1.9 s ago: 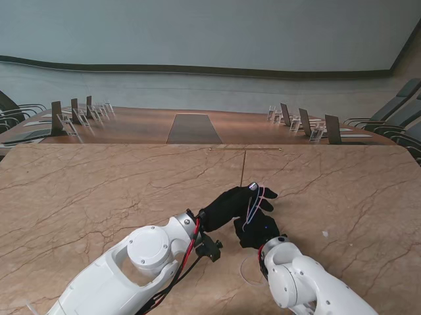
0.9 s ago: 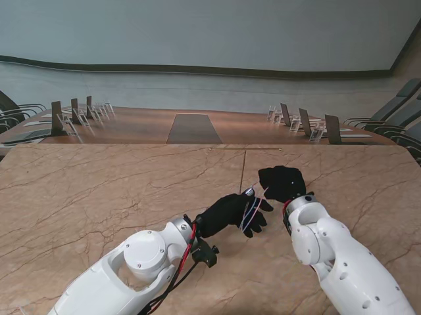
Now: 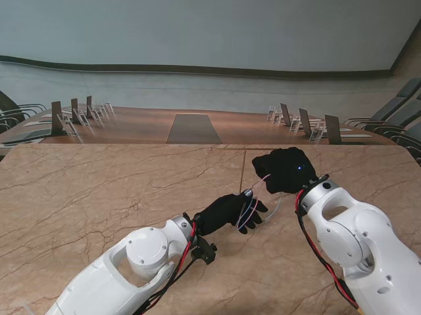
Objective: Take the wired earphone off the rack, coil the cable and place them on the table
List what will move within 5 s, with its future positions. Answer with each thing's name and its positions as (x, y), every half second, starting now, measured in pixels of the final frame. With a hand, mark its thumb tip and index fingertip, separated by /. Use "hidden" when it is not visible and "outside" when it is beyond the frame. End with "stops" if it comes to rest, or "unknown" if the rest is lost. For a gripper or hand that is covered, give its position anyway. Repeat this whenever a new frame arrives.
pink and blue wired earphones: (255, 207) (247, 207) (243, 203) (241, 200) (239, 200) (238, 199) (239, 196) (241, 192) (236, 187) (231, 184) (232, 186)
left black-gloved robot hand: (250, 191)/(267, 211) (247, 188)/(262, 205) (244, 181)/(255, 194) (240, 177)/(257, 190) (239, 179)/(257, 192) (237, 177)/(255, 188) (236, 175)/(254, 185) (234, 173)/(253, 181) (228, 168)/(249, 175) stops
right black-gloved robot hand: (263, 176)/(255, 165) (258, 191)/(250, 180) (252, 207)/(245, 196) (247, 227)/(241, 214) (241, 240)/(237, 229) (236, 248)/(234, 241) (230, 257)/(229, 248) (228, 264)/(228, 254) (239, 270)/(239, 261) (255, 257)/(257, 247) (252, 236)/(254, 224)

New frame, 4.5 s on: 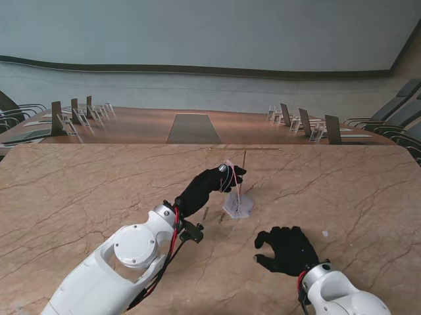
pink and blue wired earphones: (231, 184) (232, 186) (233, 189) (234, 192) (232, 193) (232, 196) (234, 195) (234, 194) (233, 194) (236, 192) (234, 190)
left black-gloved robot hand: (224, 167)/(246, 172) (226, 170)/(247, 175) (227, 172)/(248, 178) (228, 175)/(250, 182) (229, 175)/(247, 183) (230, 177)/(249, 184) (230, 177)/(251, 185) (230, 176)/(252, 185) (230, 175)/(251, 182) (233, 174)/(254, 179) (230, 172)/(252, 175)
right black-gloved robot hand: (255, 257)/(257, 247) (252, 236)/(254, 224) (250, 214)/(251, 200) (246, 197)/(247, 182) (237, 196)/(239, 181) (237, 199)/(241, 183) (239, 199)/(244, 183) (236, 202)/(243, 184) (228, 206)/(238, 184) (233, 202)/(243, 180) (228, 199)/(241, 178)

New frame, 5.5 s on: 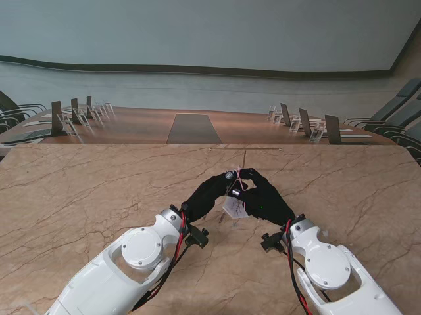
left black-gloved robot hand: (231, 173)/(251, 177) (230, 174)/(250, 178) (229, 175)/(249, 179) (232, 176)/(252, 180) (232, 177)/(249, 181) (231, 178)/(241, 187) (228, 176)/(239, 183) (226, 174)/(240, 176) (227, 173)/(242, 177) (228, 177)/(239, 186) (229, 185)/(239, 195)
right black-gloved robot hand: (233, 192)/(239, 174) (228, 197)/(236, 176) (223, 202)/(234, 179) (223, 206)/(234, 186) (232, 201)/(238, 182) (235, 193)/(241, 175) (230, 198)/(233, 180) (230, 197)/(234, 181) (233, 198)/(237, 182) (237, 197)/(242, 179) (244, 196)/(246, 181)

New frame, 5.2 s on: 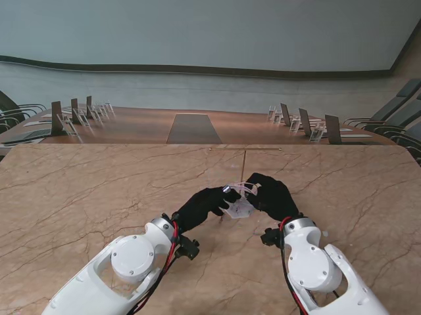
pink and blue wired earphones: (243, 194) (249, 196) (247, 205) (245, 215) (244, 221) (243, 225) (249, 232) (242, 232) (237, 229) (232, 229) (234, 232)
left black-gloved robot hand: (229, 188)/(240, 197) (224, 194)/(231, 209) (218, 194)/(226, 208) (213, 194)/(220, 207) (213, 197)/(220, 209) (216, 201)/(220, 211) (218, 205)/(221, 215) (226, 218)/(230, 212) (236, 226)/(240, 215) (246, 238)/(243, 223) (250, 242)/(248, 226)
right black-gloved robot hand: (247, 196)/(246, 184) (256, 194)/(253, 186) (254, 202)/(250, 195) (252, 211)/(246, 204) (251, 216)/(245, 210) (249, 220)/(244, 215) (253, 226)/(248, 221) (247, 223)/(240, 218) (242, 220)/(233, 214) (238, 220)/(228, 216) (237, 222)/(227, 217)

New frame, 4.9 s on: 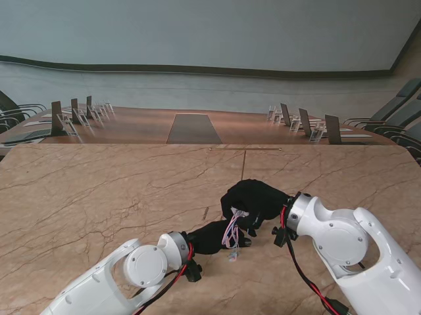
pink and blue wired earphones: (234, 232) (234, 232) (236, 232) (238, 235) (241, 237) (244, 236) (247, 231) (246, 225) (247, 221) (248, 218) (246, 216)
left black-gloved robot hand: (250, 243)/(248, 226) (249, 240)/(249, 223) (245, 230)/(248, 218) (236, 219)/(240, 210) (232, 214)/(237, 207) (230, 212)/(234, 203) (230, 207)/(232, 198) (231, 205)/(234, 195) (235, 201)/(236, 191) (239, 197)/(239, 187) (241, 195)/(241, 185)
right black-gloved robot hand: (237, 222)/(228, 217) (237, 223)/(227, 217) (241, 224)/(231, 218) (247, 227)/(240, 224) (253, 231)/(248, 231) (258, 234)/(253, 235) (260, 232)/(255, 232) (257, 227)/(252, 227) (256, 226)/(252, 225) (256, 225)/(252, 223) (255, 222)/(250, 221)

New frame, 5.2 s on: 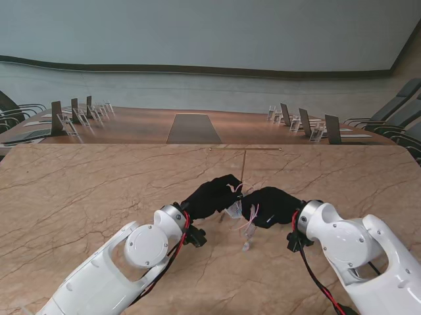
pink and blue wired earphones: (245, 216) (246, 213) (246, 211) (249, 211) (251, 210) (252, 210) (255, 211) (258, 218) (261, 222) stops
left black-gloved robot hand: (241, 195)/(241, 185) (240, 198)/(241, 188) (239, 203)/(241, 190) (243, 207)/(247, 196) (245, 210)/(245, 197) (247, 209)/(245, 198) (245, 203)/(245, 196) (240, 202)/(242, 197) (237, 201)/(239, 196) (236, 203)/(238, 198) (235, 203)/(236, 199)
right black-gloved robot hand: (254, 221)/(249, 219) (254, 217)/(248, 214) (253, 214)/(247, 211) (254, 209)/(247, 204) (256, 209)/(248, 206) (260, 209)/(252, 206) (262, 211)/(255, 207) (265, 213)/(259, 211) (266, 215)/(261, 214) (268, 212)/(263, 208) (270, 209)/(264, 204)

